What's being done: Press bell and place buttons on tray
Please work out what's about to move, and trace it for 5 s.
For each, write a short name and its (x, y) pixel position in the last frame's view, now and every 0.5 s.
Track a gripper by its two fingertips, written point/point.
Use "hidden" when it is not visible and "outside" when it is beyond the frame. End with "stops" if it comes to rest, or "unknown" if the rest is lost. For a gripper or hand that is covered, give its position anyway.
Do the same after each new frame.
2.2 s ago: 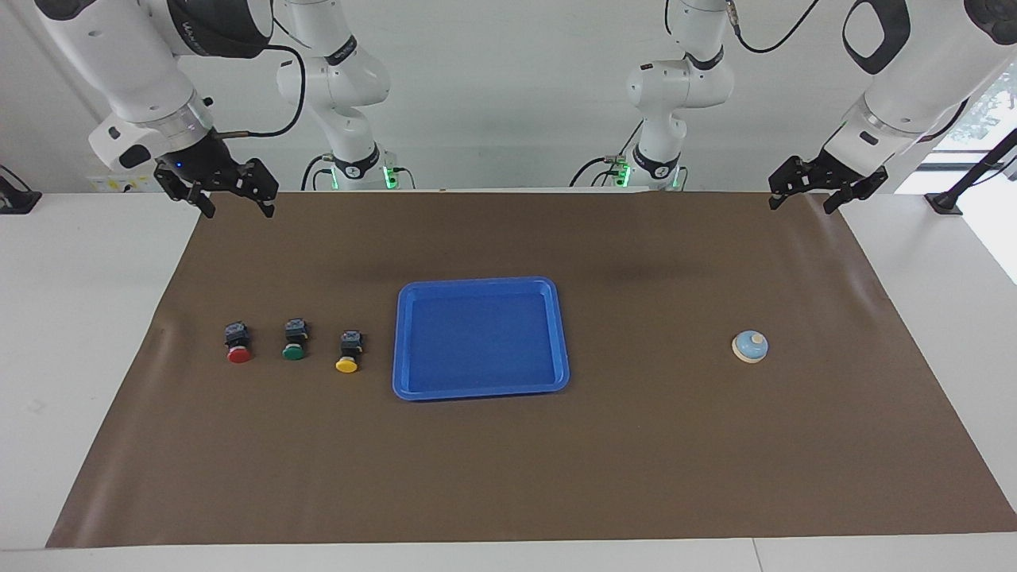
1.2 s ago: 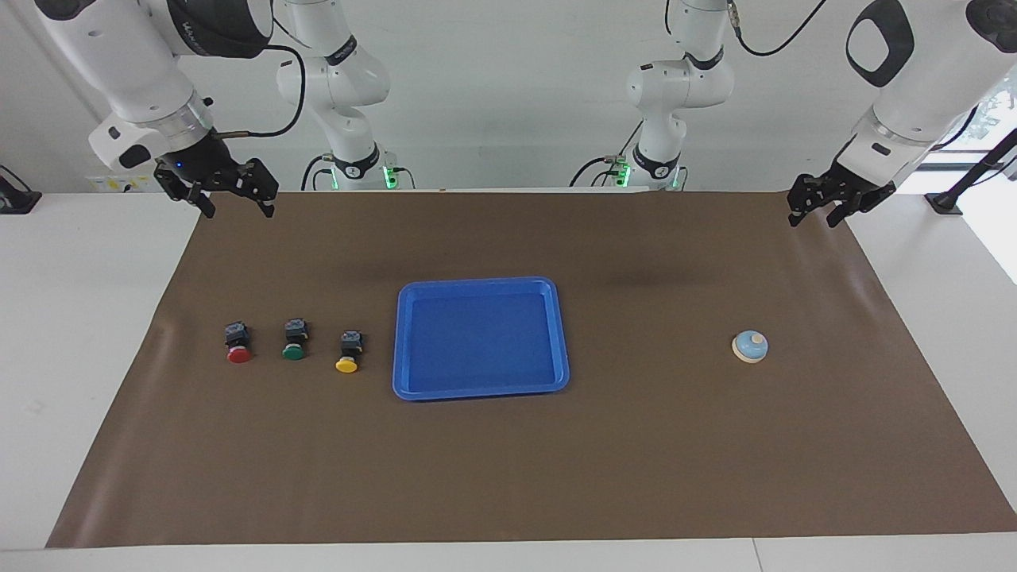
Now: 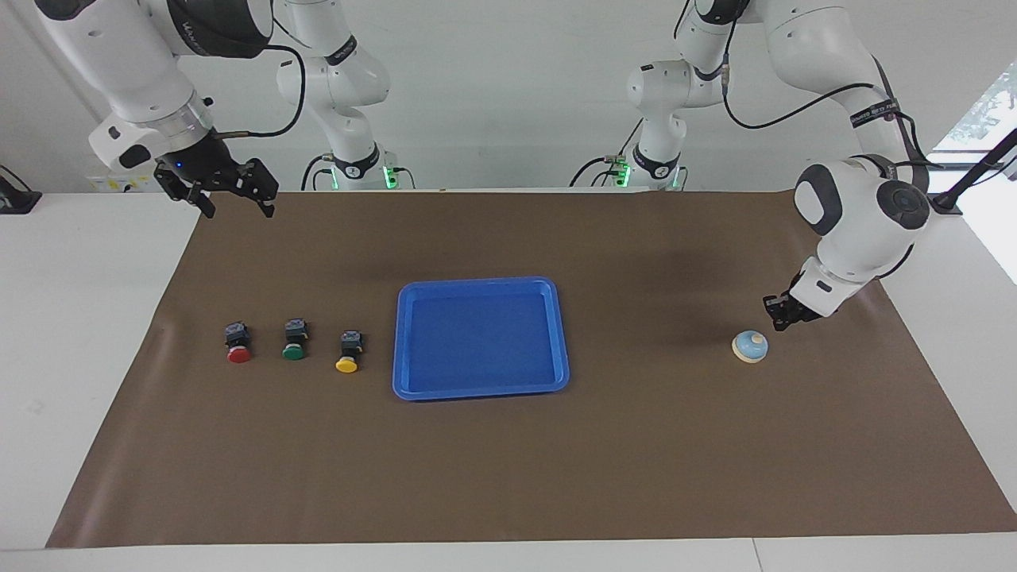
red push button: (237, 342) (237, 342) (237, 342) (237, 342) (237, 342) (237, 342) (280, 335) (387, 334) (430, 344) (438, 342) (440, 340)
robot's left gripper: (780, 325)/(780, 325) (771, 337)/(771, 337) (764, 339)/(764, 339) (762, 338)/(762, 338) (806, 291)/(808, 291) (810, 216)/(851, 215) (802, 209)/(853, 208) stops
robot's right gripper: (213, 213)/(268, 213) (216, 212)/(271, 211) (197, 281)/(250, 275) (211, 323)/(259, 316) (202, 330)/(247, 322) (225, 334)/(245, 329) (250, 323)/(271, 318) (399, 309)/(420, 309) (425, 331)/(443, 334) (433, 325)/(451, 328) (421, 319)/(460, 323)

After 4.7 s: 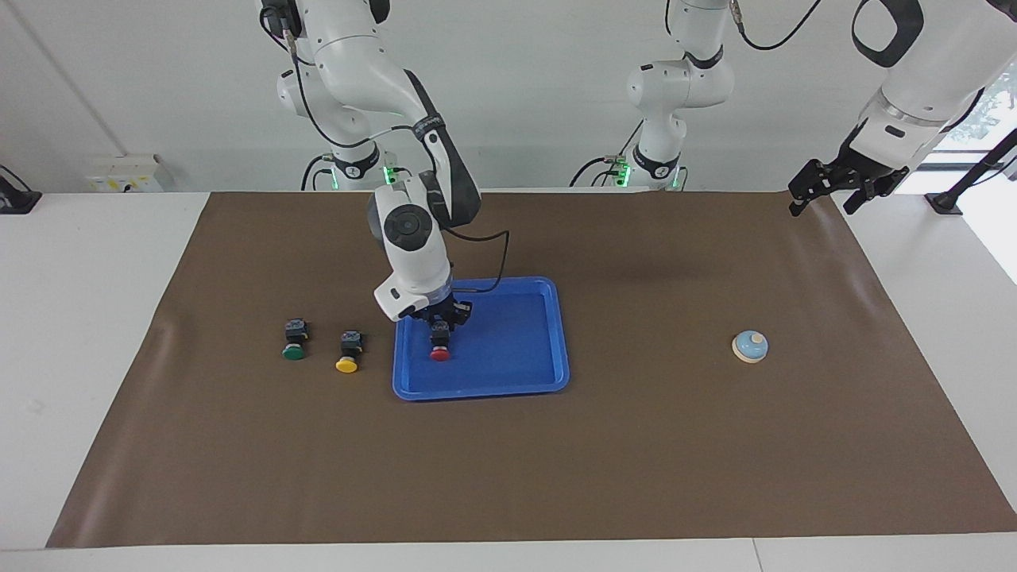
yellow push button: (350, 351) (350, 351) (350, 351) (350, 351) (349, 351) (370, 344) (408, 332) (436, 335) (470, 339) stops
robot's right gripper: (432, 324)/(451, 327) (403, 319)/(447, 321) (315, 338)/(358, 337) (327, 342)/(363, 342) (334, 345)/(360, 344) (348, 340)/(367, 339) (429, 319)/(449, 319) (463, 334)/(482, 333) (465, 333)/(484, 334) (454, 325)/(489, 326) (360, 332)/(399, 329)

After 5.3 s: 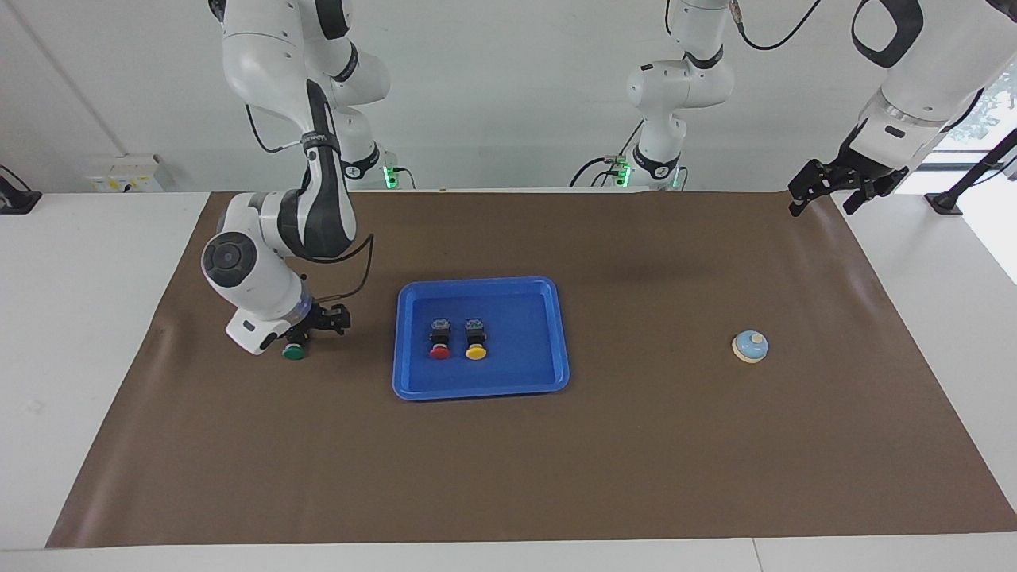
green push button: (294, 340) (294, 340) (294, 340) (296, 340) (357, 333) (464, 321) (519, 330) (523, 335) stops
robot's right gripper: (304, 337)/(341, 331) (293, 332)/(331, 326) (274, 337)/(315, 331) (288, 337)/(310, 333) (308, 335)/(328, 331) (452, 316)/(472, 315) (524, 327)/(544, 328) (514, 333)/(532, 335) (512, 336)/(534, 337) (503, 328)/(537, 331) (399, 304)/(446, 304)

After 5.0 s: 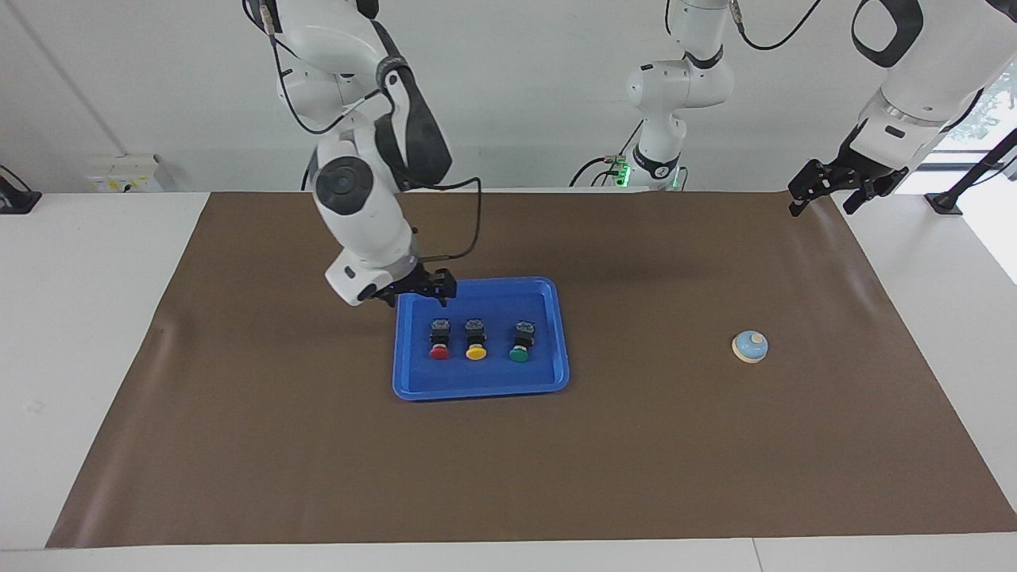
robot's left gripper: (798, 211)/(847, 208) (798, 211)/(847, 208) (798, 211)/(847, 208) (798, 211)/(847, 208) (804, 215)/(834, 213) (811, 257)/(811, 257) (796, 314)/(796, 314) (782, 327)/(782, 327) (771, 339)/(771, 338) stops
robot's right gripper: (394, 303)/(442, 303) (305, 253)/(356, 250) (270, 230)/(320, 231) (261, 235)/(312, 235) (241, 239)/(295, 241) (232, 240)/(288, 239) (222, 234)/(279, 234) (219, 229)/(274, 230) (221, 228)/(277, 228) (214, 229)/(270, 229) (209, 233)/(267, 234)

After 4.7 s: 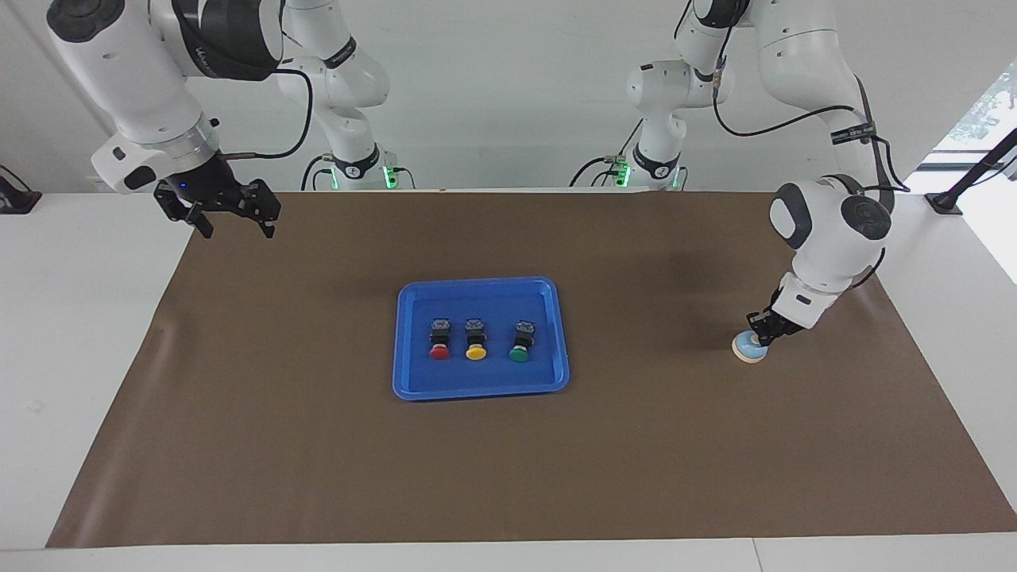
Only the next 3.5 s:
robot's left gripper: (765, 340)/(765, 340) (764, 340)/(765, 340) (774, 321)/(774, 321) (807, 249)/(807, 249) (793, 219)/(822, 217) (787, 206)/(835, 203) (779, 200)/(827, 197) (778, 200)/(825, 197)

